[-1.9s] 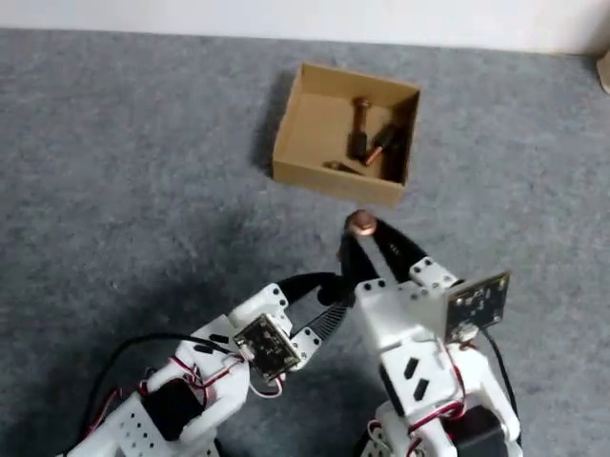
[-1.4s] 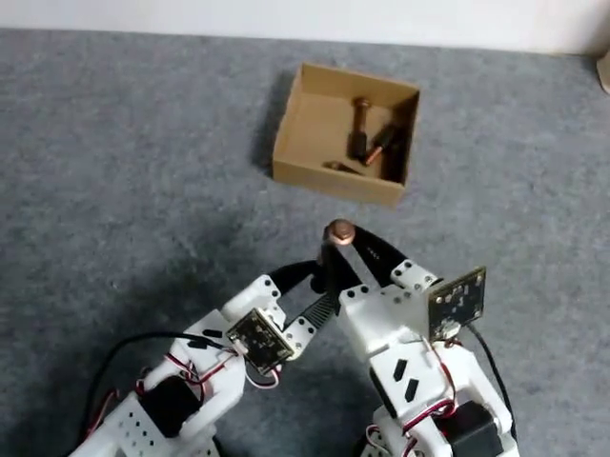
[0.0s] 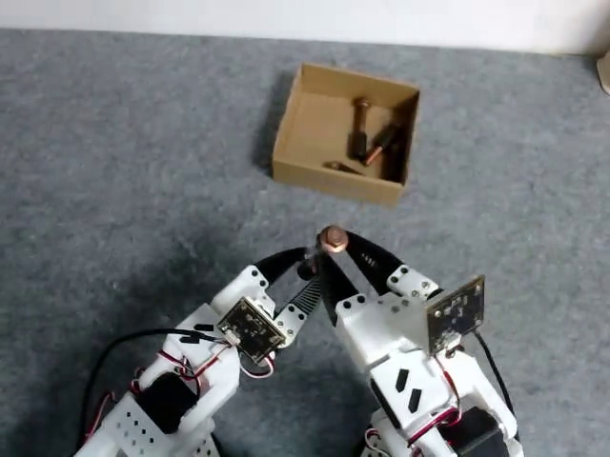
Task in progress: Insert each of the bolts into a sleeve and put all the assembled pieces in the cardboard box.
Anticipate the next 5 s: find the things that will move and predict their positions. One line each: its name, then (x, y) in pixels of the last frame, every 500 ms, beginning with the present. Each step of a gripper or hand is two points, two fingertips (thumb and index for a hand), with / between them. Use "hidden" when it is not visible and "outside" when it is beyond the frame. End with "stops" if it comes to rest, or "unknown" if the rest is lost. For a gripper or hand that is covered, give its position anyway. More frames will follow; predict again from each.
copper bolt: (328, 245) (324, 239) (325, 237) (325, 235) (335, 228) (328, 233) (327, 233) (318, 239) stops
left gripper: (307, 249)/(322, 272) (304, 249)/(322, 272) (305, 249)/(322, 272) (315, 255)/(329, 279) (306, 243)/(320, 257) (303, 239)/(315, 256) (302, 239)/(315, 256) (303, 254)/(319, 275) stops
right gripper: (318, 237)/(342, 231) (315, 231)/(338, 224) (316, 229)/(340, 223) (315, 228)/(338, 221) (324, 221)/(350, 219) (316, 226)/(343, 223) (316, 226)/(342, 223) (309, 234)/(332, 228) (308, 234)/(332, 228) (308, 233)/(345, 218) (307, 232)/(359, 209)

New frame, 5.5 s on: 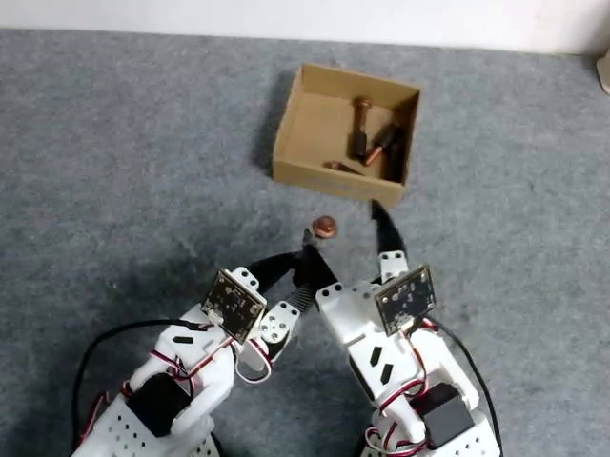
copper bolt: (319, 238) (311, 241) (302, 244) (284, 188) (267, 103) (255, 23) (265, 25) (281, 48) (283, 54) hidden hidden
black sleeve: (304, 271) (301, 264) (297, 258) (280, 201) hidden hidden hidden hidden hidden hidden hidden
left gripper: (300, 254)/(315, 277) (297, 247)/(311, 267) (293, 240)/(311, 256) (278, 182)/(299, 194) (260, 100)/(282, 109) (246, 28)/(267, 31) (252, 32)/(273, 35) (264, 56)/(284, 59) (266, 63)/(285, 66) (267, 73)/(286, 76) (255, 62)/(276, 65)
right gripper: (307, 230)/(373, 200) (299, 239)/(382, 203) (309, 237)/(391, 205) (330, 225)/(412, 201) (339, 222)/(422, 202) (343, 223)/(424, 207) stops
human hand: outside outside outside outside outside (214, 455)/(234, 447) (245, 455)/(272, 440) (282, 454)/(319, 430) (288, 450)/(317, 427) (272, 455)/(289, 435) outside

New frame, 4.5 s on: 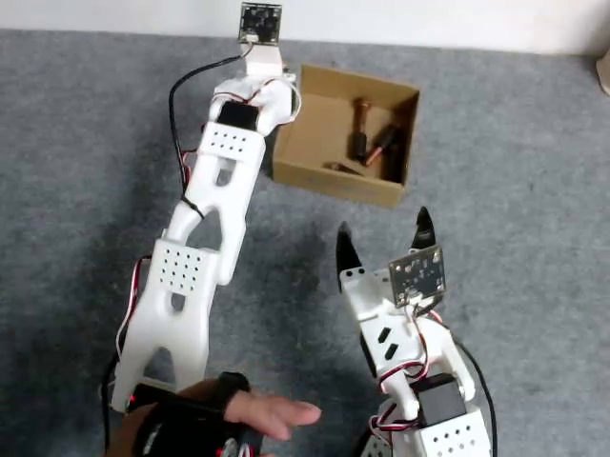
copper bolt: hidden hidden (268, 33) (390, 86) hidden hidden hidden hidden (386, 149) stops
left gripper: (267, 73)/(286, 76) (255, 62)/(276, 65) (250, 40)/(273, 46) (373, 105)/(392, 115) (375, 135)/(392, 144) (381, 137)/(398, 146) (394, 128)/(411, 139) (441, 131)/(454, 150) (461, 137)/(465, 168) (214, 123)/(219, 150) (173, 262)/(182, 277)
right gripper: (344, 222)/(423, 207) (344, 222)/(424, 207) (355, 219)/(436, 207) (390, 226)/(469, 226) (398, 245)/(472, 246) (400, 244)/(475, 245) (404, 241)/(482, 245) (406, 240)/(485, 245) (404, 241)/(481, 245) (393, 241)/(471, 243) (374, 245)/(451, 236)

